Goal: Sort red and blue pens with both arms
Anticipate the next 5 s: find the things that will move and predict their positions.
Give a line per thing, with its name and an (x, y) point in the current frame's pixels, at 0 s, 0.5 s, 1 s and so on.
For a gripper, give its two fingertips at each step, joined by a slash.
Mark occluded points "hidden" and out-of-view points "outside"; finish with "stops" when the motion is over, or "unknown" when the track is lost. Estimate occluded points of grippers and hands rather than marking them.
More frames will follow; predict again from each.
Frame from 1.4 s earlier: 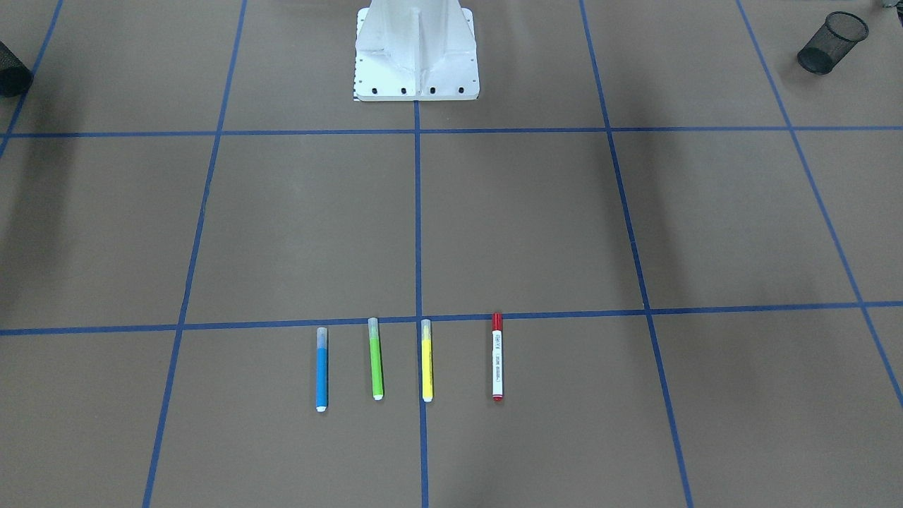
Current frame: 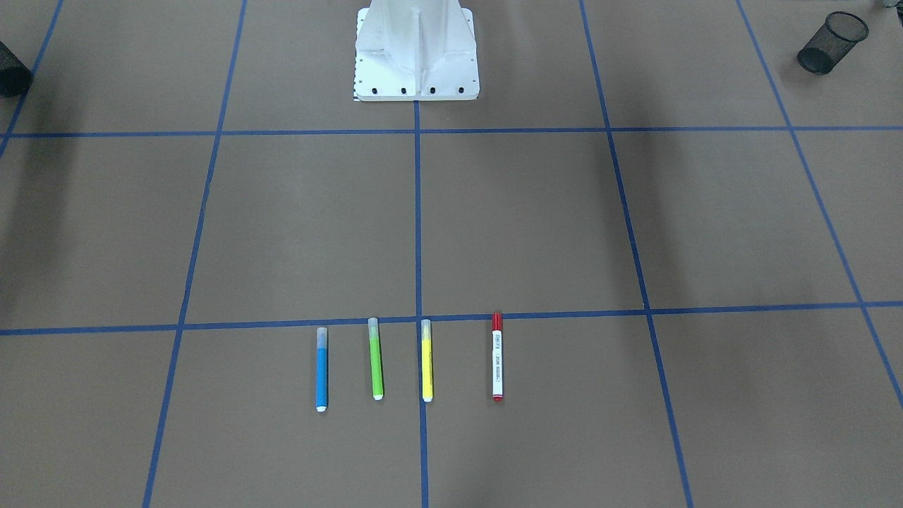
robot's left gripper: outside outside outside outside (871, 257)/(802, 244) (709, 296)/(645, 284) (587, 328)/(530, 324) (540, 318)/(485, 318) (525, 331)/(475, 331) (521, 334)/(477, 334) (515, 333)/(477, 332)
robot's right gripper: outside outside outside outside outside (35, 277)/outside (87, 300)/(19, 319) (134, 309)/(67, 326) (152, 310)/(87, 325) (165, 309)/(100, 323) (166, 309)/(101, 323)

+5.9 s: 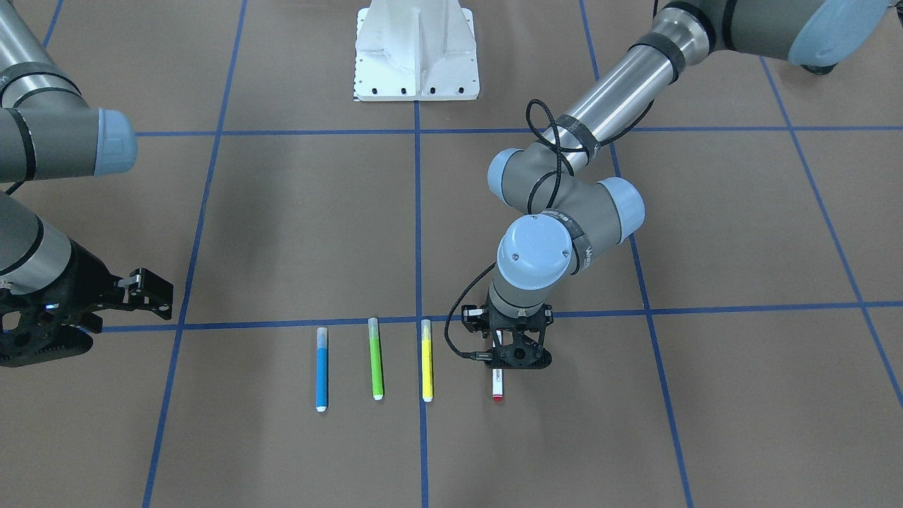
red and white marker: (497, 357) (499, 358) (501, 358) (526, 366) (572, 381) (620, 391) (675, 392) (709, 392) stops
robot's left gripper: (511, 333)/(482, 332) (507, 332)/(483, 332) (500, 333)/(491, 332) (507, 341)/(498, 341) (541, 351)/(531, 352) (629, 358)/(619, 358) (691, 358)/(681, 358) (697, 358)/(687, 358) stops
robot's right gripper: (167, 314)/(102, 328) (167, 314)/(102, 328) (167, 314)/(102, 328) (169, 314)/(104, 327) (206, 316)/(141, 326) (267, 334)/(204, 340) (315, 350)/(258, 355) (336, 350)/(283, 354) (341, 352)/(295, 356) (334, 352)/(294, 358) (333, 351)/(299, 357)

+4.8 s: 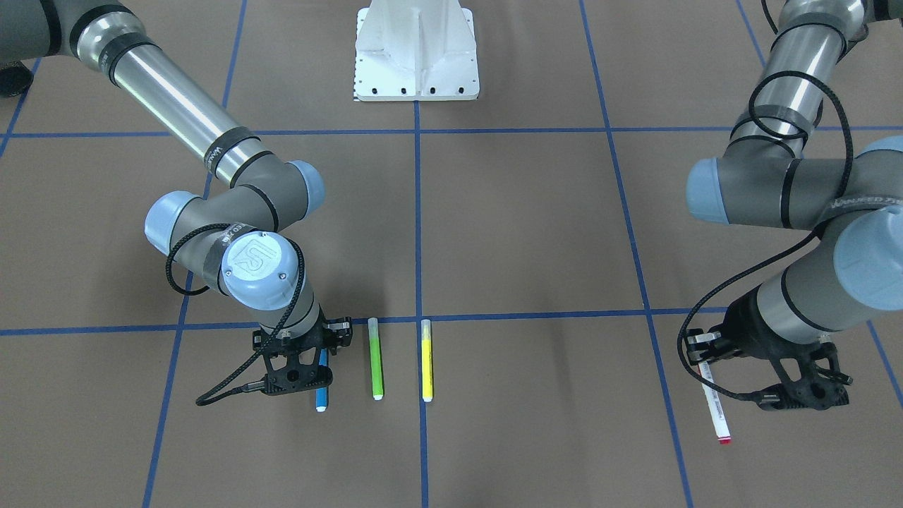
red and white marker: (711, 394) (713, 394) (715, 395) (723, 391) (738, 383) (802, 340) (874, 291) hidden hidden hidden hidden
blue pen: (322, 370) (322, 370) (323, 370) (307, 375) (277, 385) (154, 367) (18, 344) hidden hidden hidden hidden
robot's left gripper: (700, 358)/(689, 359) (702, 359)/(691, 359) (702, 359)/(692, 359) (702, 359)/(692, 359) (720, 350)/(710, 351) (789, 326)/(778, 325) (863, 264)/(851, 263) outside outside outside outside
robot's right gripper: (333, 352)/(297, 358) (332, 350)/(305, 355) (329, 351)/(311, 354) (327, 353)/(317, 354) (290, 366)/(279, 368) (177, 347)/(165, 350) (28, 328)/(14, 331) outside outside outside outside

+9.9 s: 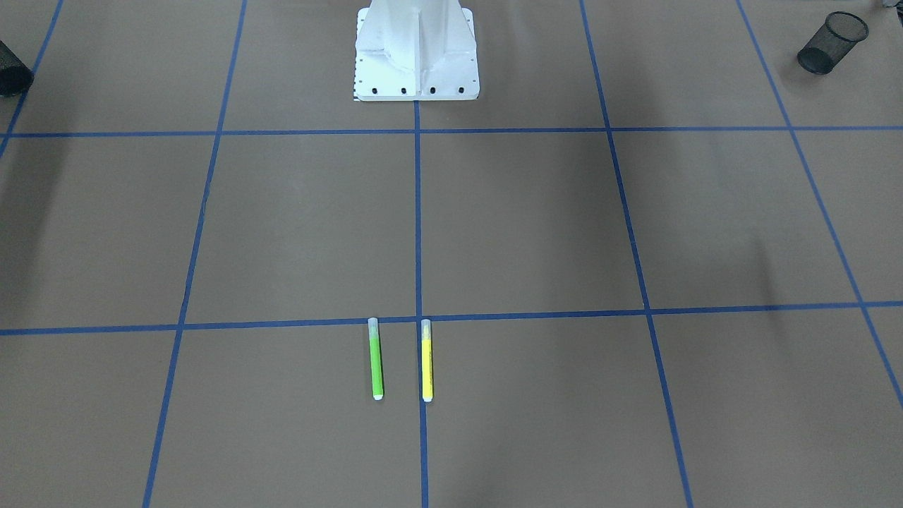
red and white marker: hidden hidden hidden hidden (865, 3) (861, 3) (854, 3) (847, 11) (839, 24) (832, 34) (832, 34)
robot's left gripper: outside outside outside outside outside outside outside outside outside outside/(862, 6) outside

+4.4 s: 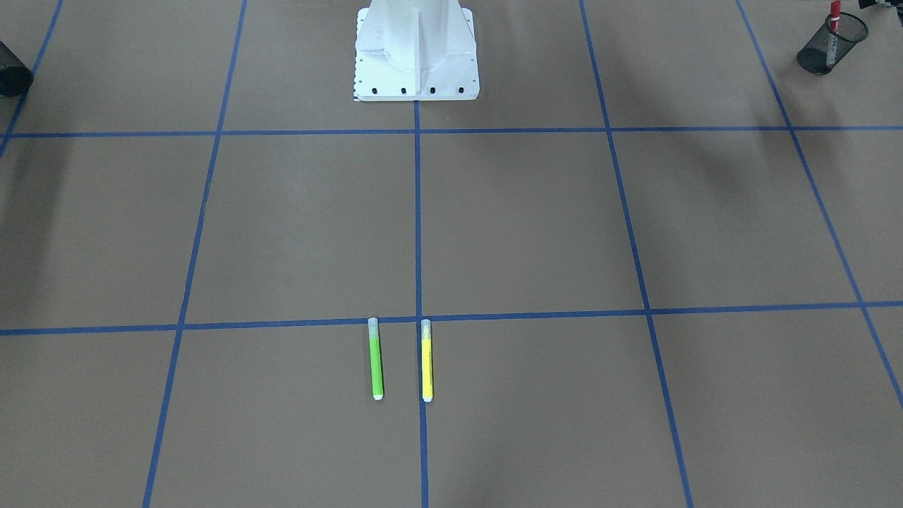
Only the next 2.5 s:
robot's left gripper: outside/(856, 4) outside outside outside outside outside

